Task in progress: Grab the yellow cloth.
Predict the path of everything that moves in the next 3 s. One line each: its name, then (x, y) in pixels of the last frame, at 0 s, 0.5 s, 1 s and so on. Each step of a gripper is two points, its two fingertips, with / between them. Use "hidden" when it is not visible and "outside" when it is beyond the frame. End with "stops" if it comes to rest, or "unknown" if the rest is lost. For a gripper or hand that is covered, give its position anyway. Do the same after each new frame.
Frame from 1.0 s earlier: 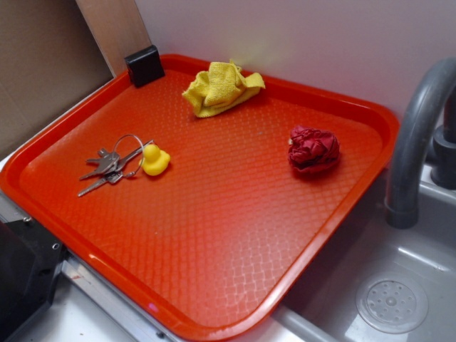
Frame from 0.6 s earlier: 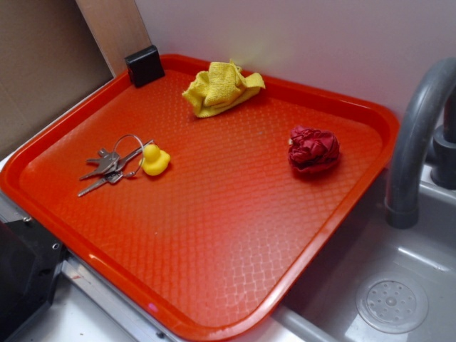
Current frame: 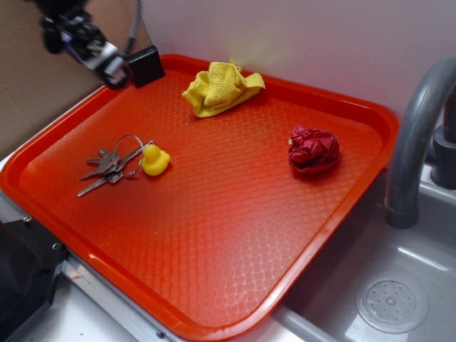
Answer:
yellow cloth: (222, 89) (222, 89) (222, 89) (223, 89) (232, 88) (217, 98) (201, 107)
black robot gripper: (81, 61)/(113, 81) (122, 79)/(153, 99) (129, 81)/(160, 100) (195, 88)/(220, 107) (230, 99)/(239, 108) (208, 109)/(215, 120) (187, 120)/(192, 131)

